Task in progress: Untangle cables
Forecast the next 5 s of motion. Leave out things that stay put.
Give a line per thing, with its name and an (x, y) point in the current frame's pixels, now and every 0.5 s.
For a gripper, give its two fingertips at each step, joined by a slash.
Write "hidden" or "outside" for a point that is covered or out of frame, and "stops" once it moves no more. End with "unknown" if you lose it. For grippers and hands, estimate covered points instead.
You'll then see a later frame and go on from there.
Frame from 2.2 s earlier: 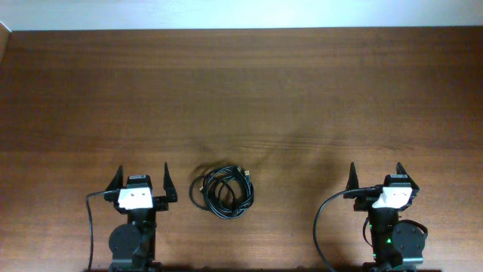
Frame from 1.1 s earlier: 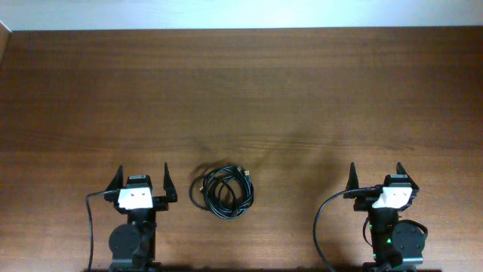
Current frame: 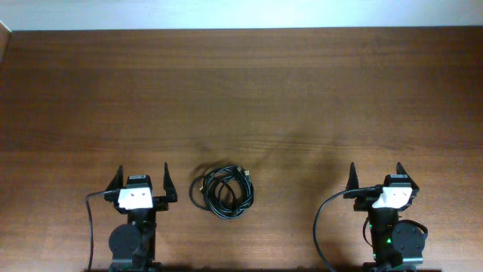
thick black cable: (227, 192) (227, 192) (227, 192) (227, 192) (227, 192) (227, 192) (227, 192) (227, 192) (228, 192) (229, 189) (230, 158)
thin black cable, silver plug: (224, 193) (224, 193) (224, 193) (224, 193) (224, 193) (224, 193) (224, 193) (224, 193) (225, 193) (226, 190) (225, 160)
thin black cable, gold plug: (222, 193) (222, 193) (222, 193) (222, 193) (222, 193) (222, 193) (222, 193) (222, 193) (222, 193) (224, 190) (224, 161)
robot's left gripper: (123, 166)/(165, 164) (123, 166)/(165, 164) (123, 166)/(165, 164) (111, 151)/(164, 159) (103, 129)/(162, 146) (119, 141)/(173, 161) (156, 154)/(195, 162) (196, 160)/(230, 169) (197, 166)/(230, 171) (217, 180)/(217, 180) (215, 137)/(216, 137)
robot's right gripper: (354, 164)/(396, 164) (354, 164)/(396, 164) (354, 164)/(396, 164) (381, 157)/(436, 155) (373, 223)/(430, 188) (386, 172)/(438, 161) (336, 137)/(373, 139) (334, 142)/(370, 141) (341, 159)/(380, 150) (341, 155)/(380, 145) (357, 137)/(402, 133)

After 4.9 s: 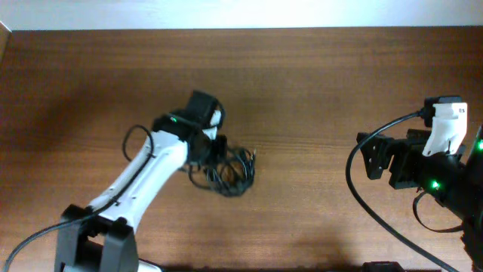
thick black cable: (229, 171) (230, 106) (237, 107) (235, 108) (235, 105) (269, 106) (307, 104) (295, 112) (253, 128) (239, 140) (242, 137)
thin black cable, silver plug: (225, 173) (228, 110) (230, 116) (226, 118) (211, 124) (195, 129) (233, 144) (251, 157) (236, 166) (227, 176) (225, 175)
thin black cable, gold plug: (223, 173) (228, 112) (229, 118) (226, 120) (209, 131) (200, 140) (211, 159) (221, 171) (224, 172) (221, 183) (218, 184)
robot's left gripper: (218, 158)/(218, 158) (208, 91)/(209, 91) (208, 94)/(209, 94) (208, 95)/(209, 95) (184, 99)/(185, 100) (139, 110)/(140, 110) (82, 98)/(83, 98) outside/(28, 137) (127, 105)/(185, 128) (182, 94)/(216, 143) (200, 113)/(203, 118)
robot's right gripper: (359, 137)/(406, 133) (333, 137)/(369, 130) (256, 120)/(269, 114) (251, 103)/(254, 102) (254, 108)/(255, 108) (296, 105)/(296, 105) (332, 95)/(333, 95) (330, 99)/(330, 99) (259, 119)/(260, 118) (246, 130)/(246, 129) (242, 133)/(242, 132)

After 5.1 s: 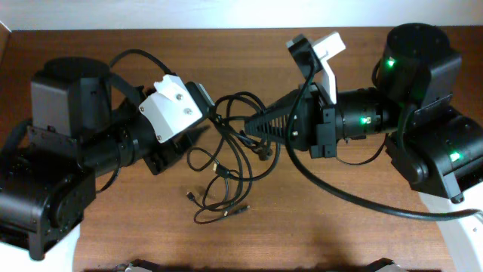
thick black cable: (243, 136) (246, 133) (241, 136) (195, 149) (137, 135) (193, 84) (241, 99) (295, 125) (363, 117) (430, 110) hidden
thin black cable, silver plug: (225, 174) (230, 174) (248, 180) (269, 195) (260, 200) (260, 200) (260, 200) (266, 199) (280, 194) (294, 190) (294, 190)
thin black cable, gold plug: (217, 184) (223, 186) (236, 197) (250, 217) (245, 212) (246, 212) (246, 212) (249, 211) (257, 209) (266, 208) (267, 208)
robot's left gripper: (193, 103)/(209, 128) (217, 111)/(220, 117) (204, 119)/(204, 119) (88, 133)/(88, 133) (43, 122)/(43, 122) (146, 41)/(146, 41) (177, 40)/(177, 40) (168, 42)/(188, 38) (164, 59)/(207, 69) (172, 58)/(218, 66) (171, 64)/(217, 71)
robot's right gripper: (247, 127)/(247, 126) (247, 128)/(247, 127) (289, 88)/(289, 88) (323, 87)/(338, 88) (302, 107)/(325, 97) (247, 128)/(259, 90) (238, 106)/(238, 106) (290, 70)/(290, 70) outside outside outside

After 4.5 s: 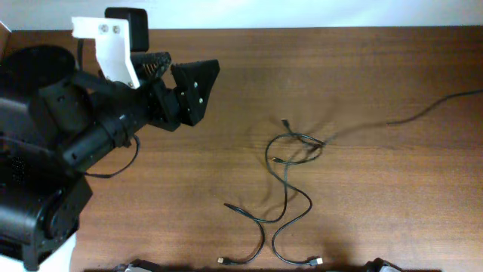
thick black cable: (430, 110) hidden hidden hidden (474, 142) (478, 163) (477, 157) (474, 170) (421, 142) (355, 102) (303, 115)
robot's left gripper: (172, 58)/(218, 66) (171, 64)/(217, 71) (170, 78)/(217, 86) (168, 83)/(218, 91) (157, 93)/(208, 105) (144, 85)/(199, 90) (149, 83)/(202, 86) (149, 86)/(202, 89) (147, 84)/(200, 86) (169, 68)/(219, 71) (170, 62)/(220, 78)
robot's right gripper: outside outside outside outside outside/(469, 103) outside outside outside (429, 152)/(459, 178) (310, 96)/(323, 105) (313, 130)/(348, 123)

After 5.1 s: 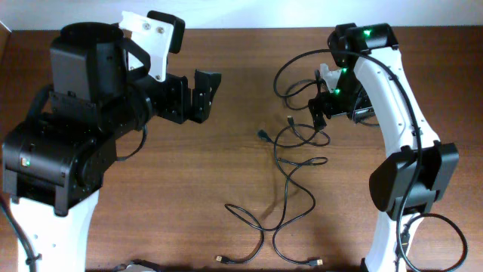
thick black cable: (305, 116) (366, 76) (283, 83) (275, 77) (240, 87) (254, 84) (249, 74) (227, 56) (167, 59) (98, 66) (228, 65)
robot's left gripper: (170, 62)/(220, 78) (200, 48)/(243, 60) (224, 29)/(263, 44) (223, 32)/(260, 44) (204, 52)/(234, 30) (228, 46)/(252, 69) (259, 61)/(259, 61) (221, 45)/(221, 45) (177, 21)/(177, 21) outside (187, 3)/(187, 3)
robot's right gripper: (318, 130)/(354, 121) (306, 67)/(345, 53) (246, 80)/(273, 52) (244, 77)/(272, 51) (224, 37)/outside (226, 33)/(247, 0) (231, 28)/outside (332, 25)/(365, 28) (420, 22)/(469, 41) (477, 33)/outside (326, 33)/(340, 14)

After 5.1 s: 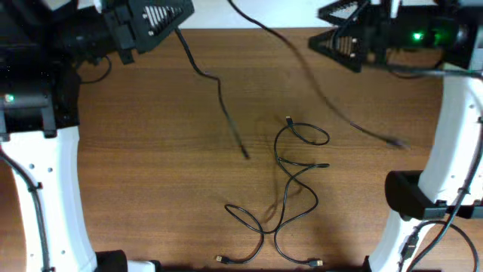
thick black cable: (264, 64) (279, 102) (321, 68) hidden hidden hidden hidden hidden hidden hidden hidden
thin black cable, silver plug: (299, 186) (299, 186) (298, 185) (298, 185) (298, 185) (298, 185) (298, 185) (298, 185) (292, 159) (268, 23) (415, 87)
thin black cable, gold plug: (268, 209) (268, 206) (268, 204) (269, 209) (269, 209) (269, 209) (269, 209) (269, 209) (267, 204) (257, 175) (255, 175)
robot's left gripper: (194, 8)/(194, 8) (270, 57)/(270, 57) (248, 39)/(247, 59) (240, 36)/(239, 55) (235, 32)/(236, 50) (159, 59)/(194, 59) (156, 70)/(194, 73) stops
robot's right gripper: (308, 43)/(315, 14) (274, 30)/(274, 29) outside outside outside (340, 52)/(372, 43) (291, 147)/(315, 122) (297, 129)/(312, 102) (299, 127)/(299, 127) outside outside

